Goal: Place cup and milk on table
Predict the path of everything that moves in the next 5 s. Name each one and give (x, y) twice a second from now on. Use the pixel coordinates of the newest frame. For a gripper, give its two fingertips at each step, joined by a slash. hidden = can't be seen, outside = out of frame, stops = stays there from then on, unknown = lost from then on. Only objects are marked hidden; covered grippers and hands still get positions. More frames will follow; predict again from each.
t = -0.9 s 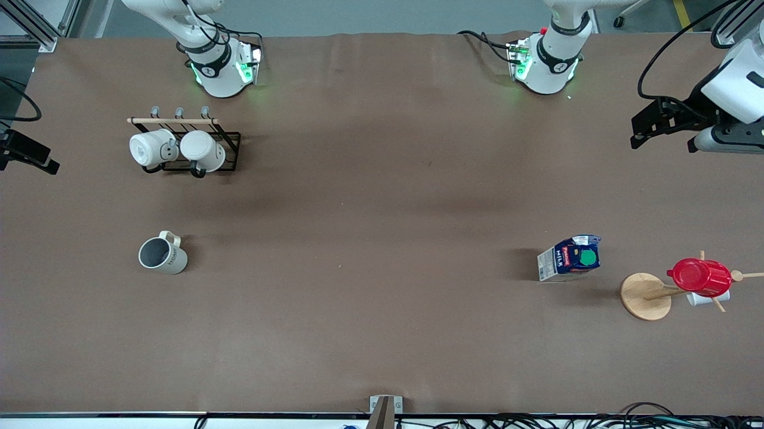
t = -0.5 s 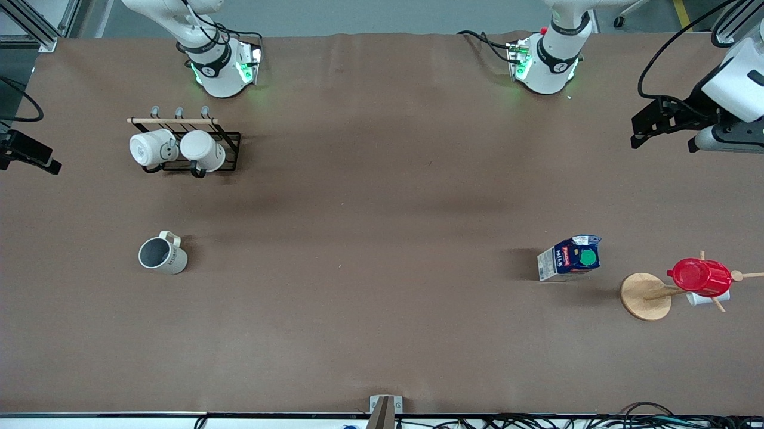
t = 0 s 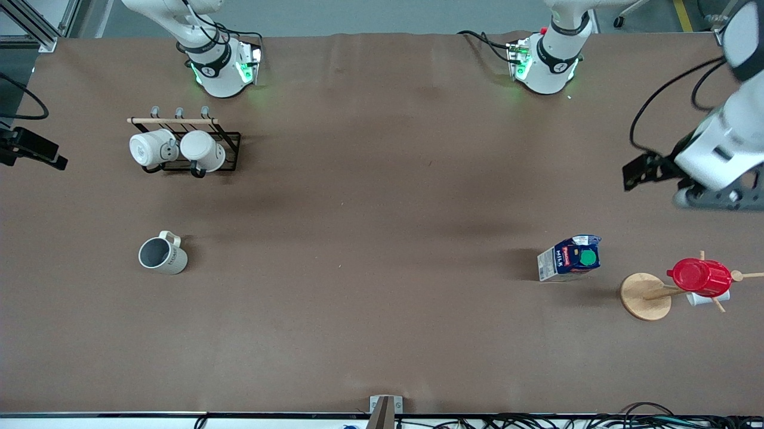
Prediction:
grey mug: (162, 254) (162, 254) (162, 254) (162, 254) (202, 248) (245, 241) (288, 234) (352, 238) (375, 235) stops
blue milk carton: (568, 259) (568, 259) (568, 259) (568, 259) (568, 259) (568, 259) (568, 259) (568, 259) (563, 260) (520, 247) (476, 234)
robot's left gripper: (627, 186)/(677, 188) (592, 227)/(633, 229) (578, 235)/(617, 237) (569, 238)/(606, 240) (568, 239)/(604, 241) (567, 244)/(604, 244) (566, 245)/(601, 245) (569, 248)/(591, 248) (566, 248)/(585, 248) (534, 235)/(553, 233) (482, 219)/(500, 215)
robot's right gripper: (16, 161)/(63, 165) (66, 208)/(107, 209) (108, 240)/(143, 238) (128, 250)/(157, 249) (145, 252)/(149, 252) (151, 246)/(153, 246) (270, 231)/(271, 231) (341, 235)/(343, 235) (361, 231)/(363, 231) (350, 232)/(366, 236) (216, 220)/(254, 237)

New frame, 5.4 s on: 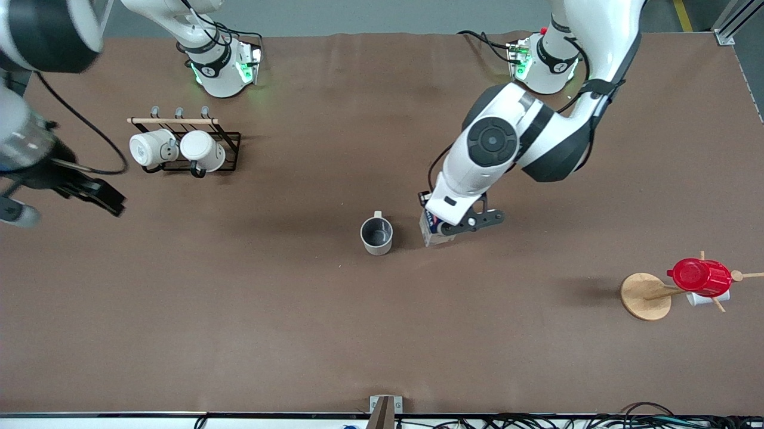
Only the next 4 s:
blue milk carton: (437, 222) (414, 222) (403, 215) stops
robot's left gripper: (434, 204)/(451, 200) (408, 208)/(426, 205) (395, 202)/(415, 200) (389, 207)/(424, 203) (461, 225)/(503, 216) (579, 203)/(629, 201) (611, 180)/(664, 178) (615, 163)/(670, 162) (636, 143)/(690, 145)
robot's right gripper: (71, 194)/(116, 210) (1, 158)/(45, 169) (14, 164)/(61, 169) stops

